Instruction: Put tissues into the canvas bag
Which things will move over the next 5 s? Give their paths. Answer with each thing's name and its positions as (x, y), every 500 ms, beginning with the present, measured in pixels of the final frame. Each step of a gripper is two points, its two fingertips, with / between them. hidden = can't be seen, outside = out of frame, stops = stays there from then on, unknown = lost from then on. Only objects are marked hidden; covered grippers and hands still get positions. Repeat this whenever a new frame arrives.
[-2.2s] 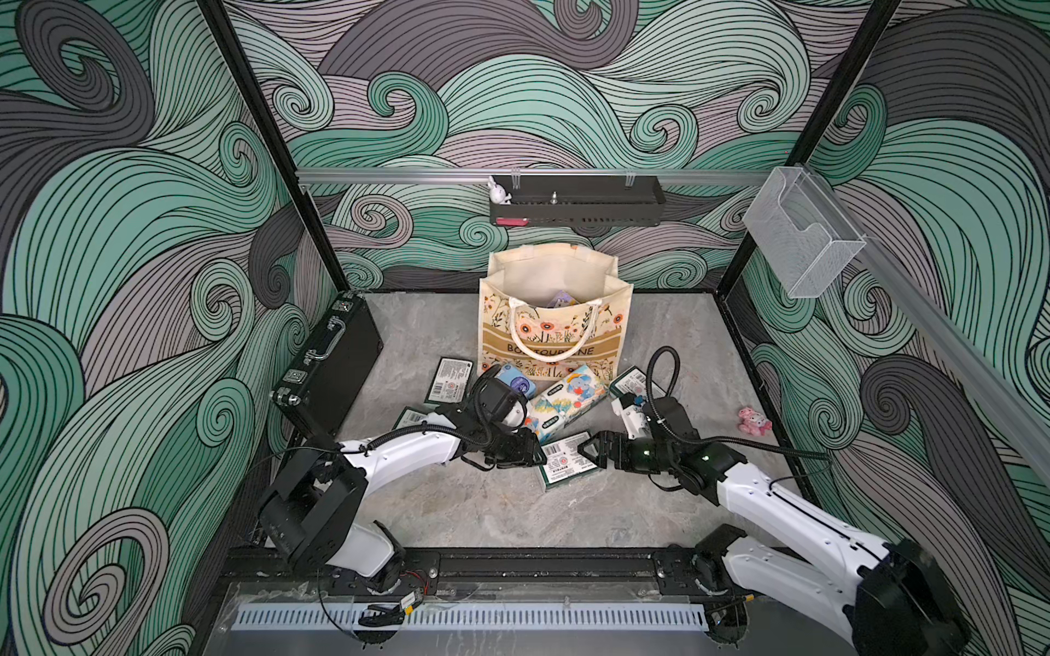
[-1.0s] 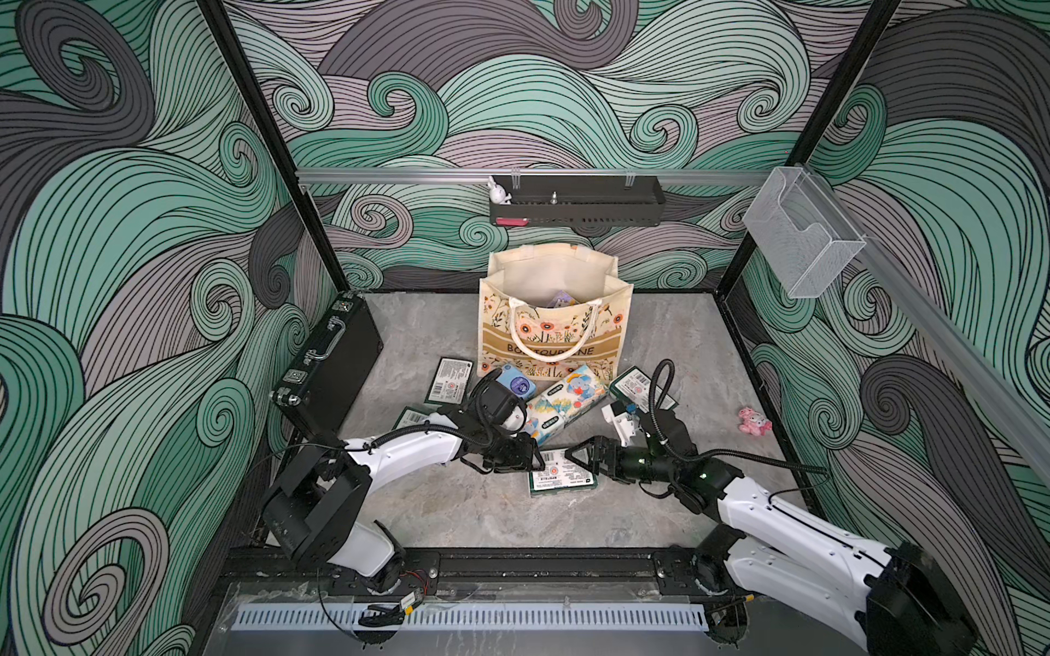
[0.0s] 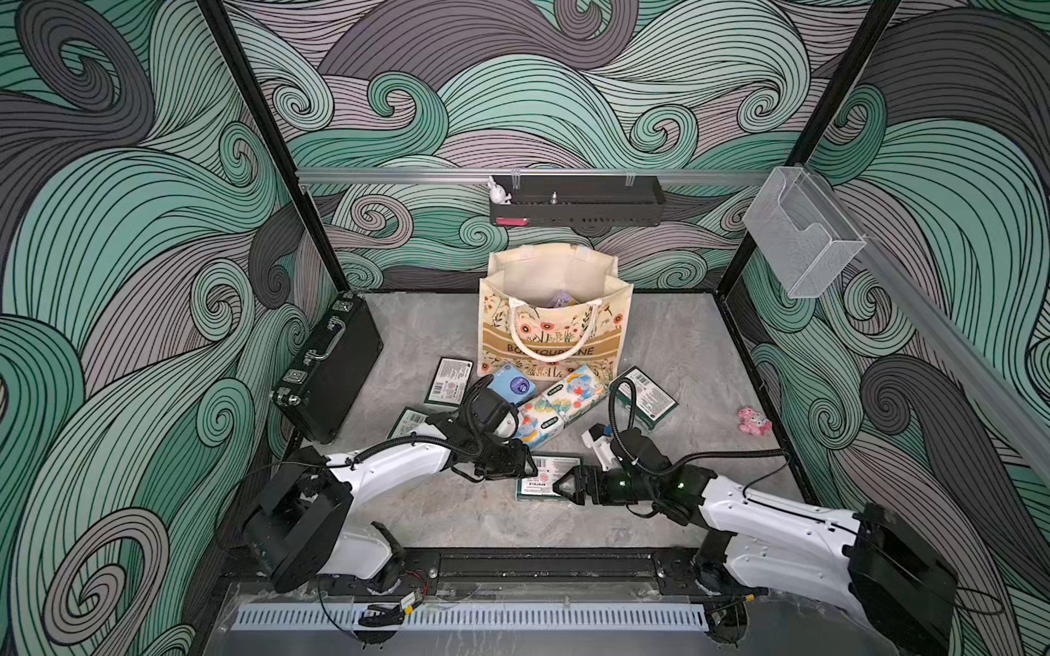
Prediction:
green tissue pack with white label: (548, 477) (550, 477) (550, 479) (546, 479) (545, 480) (542, 481) (543, 481) (568, 395) hidden hidden hidden
robot's left gripper: (518, 475)/(537, 474) (516, 480)/(532, 479) (513, 488)/(524, 488) (508, 490)/(519, 490) (506, 492)/(518, 492) (506, 493)/(517, 493) (494, 494)/(517, 493) (461, 429)/(488, 440) (432, 429)/(462, 442) stops
robot's right gripper: (554, 488)/(582, 490) (557, 479)/(585, 481) (553, 477)/(580, 481) (550, 473)/(577, 479) (547, 471)/(573, 479) (542, 470)/(561, 477) (551, 474)/(563, 477) (575, 409)/(587, 410) (585, 259)/(599, 261) (557, 263)/(583, 269) (576, 277)/(606, 281)

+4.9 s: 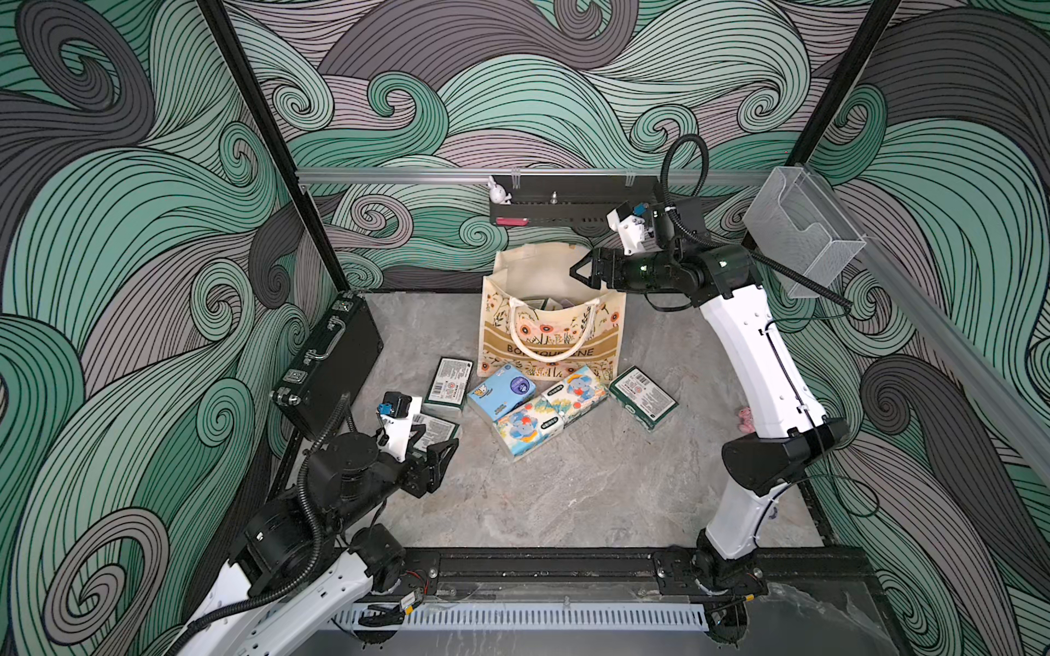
floral canvas bag: (553, 315) (553, 315) (553, 315) (553, 315) (553, 315) (553, 315) (554, 318) (555, 324) (561, 340) (560, 333) (556, 321)
robot's left gripper: (429, 427)/(459, 441) (427, 427)/(458, 440) (428, 427)/(459, 439) (422, 426)/(454, 439) (419, 426)/(450, 438) (420, 427)/(452, 440) (420, 427)/(451, 439) (458, 354)/(494, 366) (493, 303)/(527, 319) (505, 305)/(537, 324) (490, 337)/(522, 353)
robot's right gripper: (573, 271)/(603, 276) (590, 294)/(623, 296) (562, 313)/(597, 306) (558, 306)/(596, 308) (572, 292)/(593, 315) (552, 302)/(569, 322) (555, 328)/(564, 338) (578, 381)/(587, 391) (590, 410)/(600, 420) (597, 440)/(607, 450) (601, 342)/(622, 358)

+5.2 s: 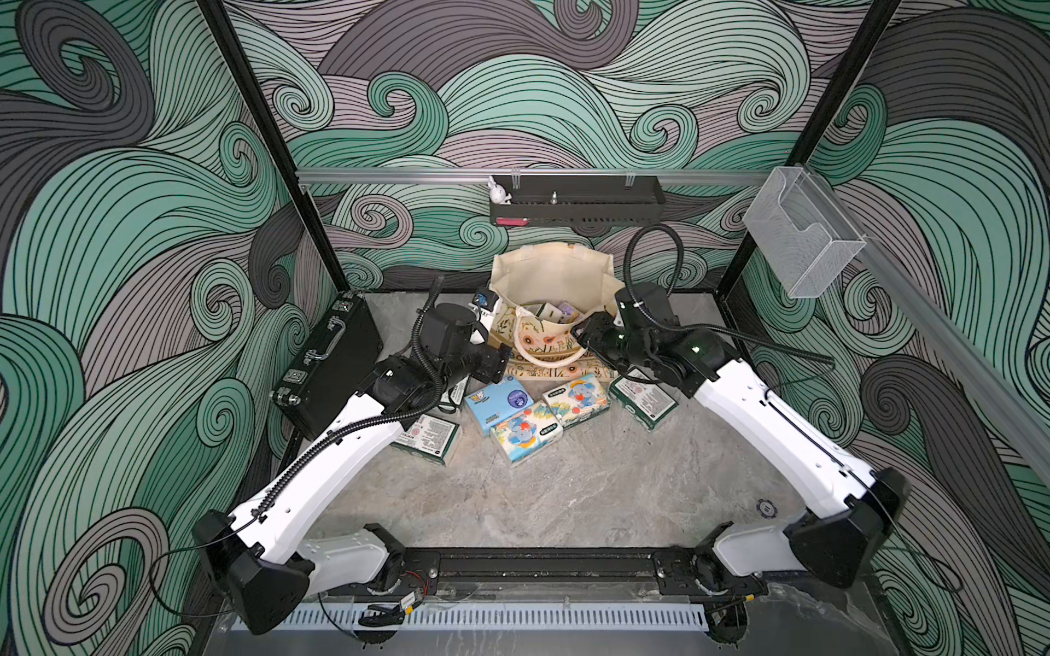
floral canvas bag: (555, 315) (555, 315) (555, 315) (555, 315) (557, 325) (570, 368) (573, 373) (572, 379) (565, 393) stops
green tissue pack with white label: (533, 317) (533, 317) (533, 317) (534, 317) (537, 328) (545, 363) (554, 374) (559, 384) (556, 390) stops
purple tissue pack: (564, 315) (564, 315) (564, 315) (564, 316) (566, 322) (573, 339) (574, 342) (574, 350) (573, 366) stops
robot's left gripper: (476, 332)/(510, 348) (473, 330)/(508, 346) (474, 331)/(509, 346) (474, 331)/(510, 346) (475, 331)/(510, 347) (494, 328)/(527, 344) (530, 336)/(554, 362) (542, 326)/(552, 337) (536, 362)/(537, 364) stops
robot's right gripper: (574, 330)/(590, 343) (555, 329)/(563, 336) (560, 318)/(574, 332) (568, 315)/(576, 330) (573, 350)/(573, 351) (589, 434)/(589, 435) (594, 428)/(595, 429) (593, 434)/(594, 436) (586, 432)/(611, 424) (557, 441)/(585, 409) (561, 424)/(593, 397)

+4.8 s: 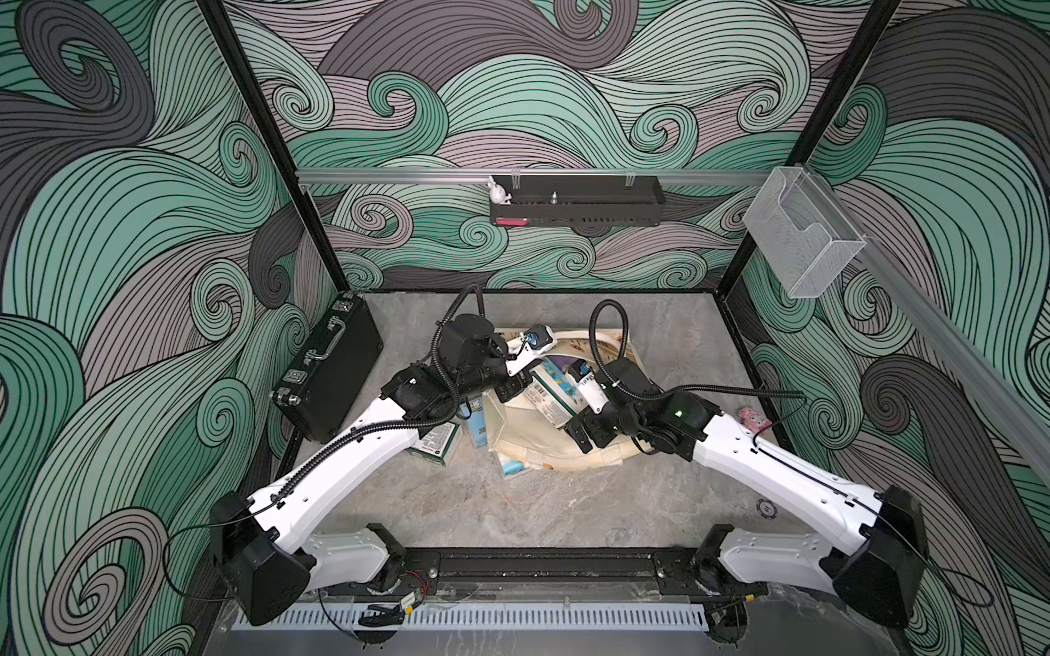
purple tissue pack: (573, 372) (564, 367) (563, 364) (561, 362) hidden hidden (547, 386) (558, 377) stops
robot's right gripper: (565, 428)/(598, 400) (555, 420)/(579, 401) (570, 423)/(579, 417) (549, 419)/(554, 427) (521, 385)/(523, 395) (499, 366)/(499, 382) (529, 368)/(551, 384) (557, 406)/(558, 406) (532, 391)/(533, 390) (552, 411)/(552, 411) (565, 394)/(566, 393)

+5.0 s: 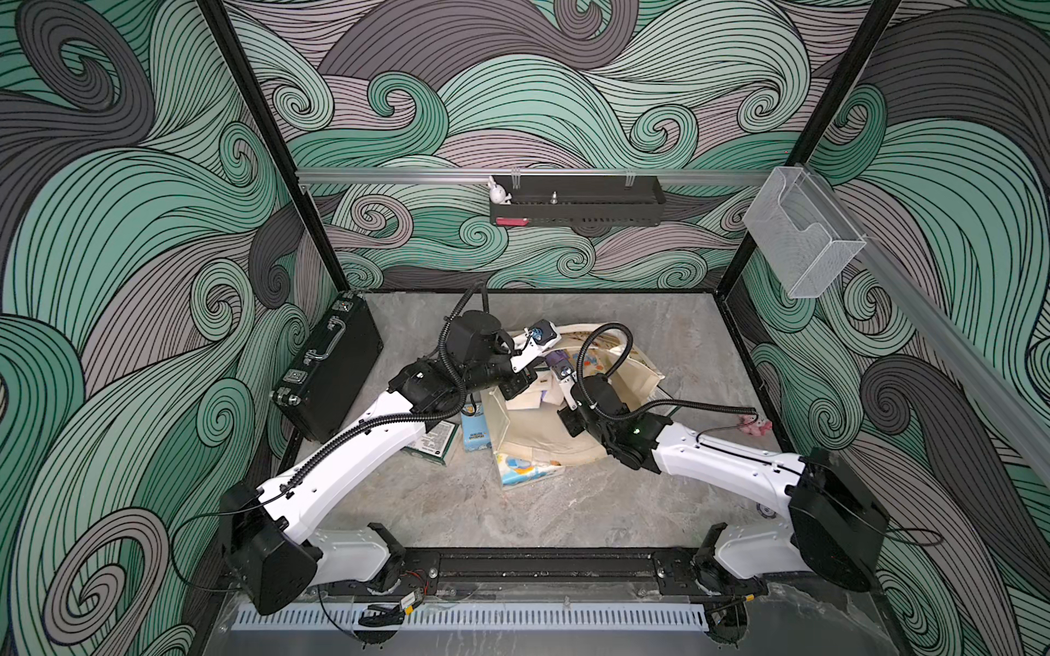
robot's left gripper: (542, 356)/(543, 359) (542, 357)/(543, 359) (542, 357)/(543, 359) (541, 357)/(543, 359) (542, 357)/(543, 360) (497, 315)/(531, 343) (429, 426)/(463, 430) (406, 418)/(436, 400) (410, 437)/(434, 420) (419, 458)/(437, 444) (421, 454)/(439, 440)
robot's right gripper: (565, 393)/(566, 393) (580, 363)/(581, 363) (580, 365)/(581, 365) (557, 364)/(558, 364) (576, 410)/(590, 395) (594, 470)/(609, 456) (572, 534)/(581, 509) (564, 551)/(572, 518) (594, 534)/(603, 501) (586, 535)/(598, 503) (577, 534)/(590, 502)

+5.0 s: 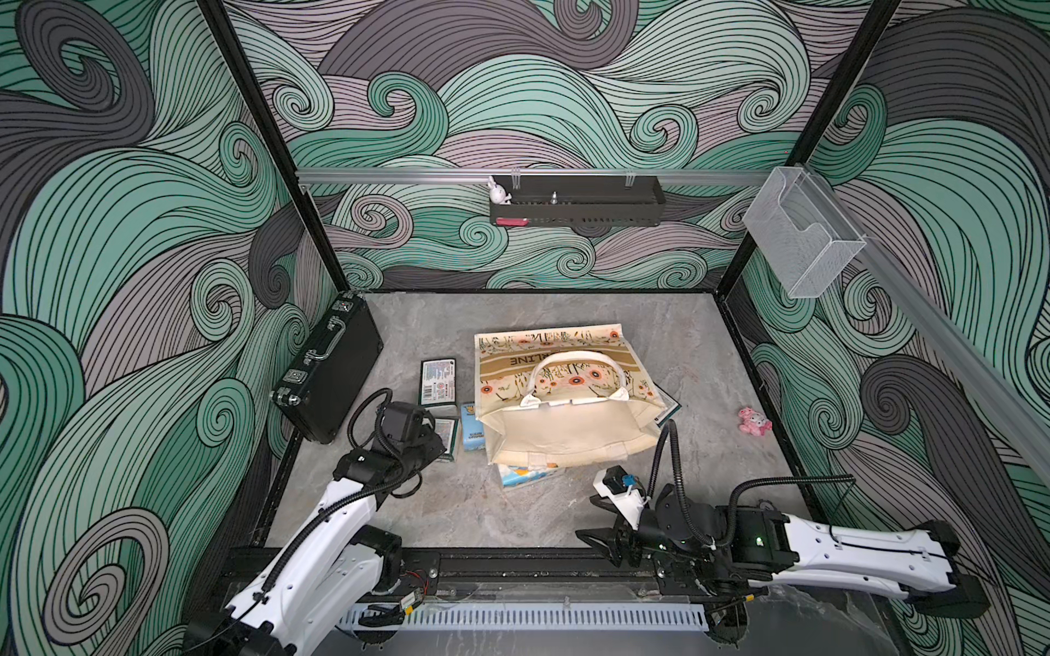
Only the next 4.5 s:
green tissue pack with white label: (425, 436) (424, 443) (422, 454) (420, 468) (420, 469) (420, 469) (422, 471) (417, 453) (413, 399) (433, 365)
robot's left gripper: (421, 454)/(439, 440) (434, 405)/(435, 405) (433, 427)/(434, 427) (432, 442)/(435, 439) (374, 453)/(408, 420) (383, 465)/(415, 433) (403, 476)/(427, 448) (395, 461)/(419, 431) (383, 395)/(403, 362) (412, 363)/(424, 328)
robot's right gripper: (577, 534)/(590, 502) (583, 531)/(595, 499) (591, 532)/(603, 500) (587, 532)/(600, 501) (589, 531)/(601, 499) (595, 530)/(607, 498) (594, 532)/(607, 501) (589, 531)/(603, 500) (544, 502)/(565, 453) (480, 407)/(509, 373)

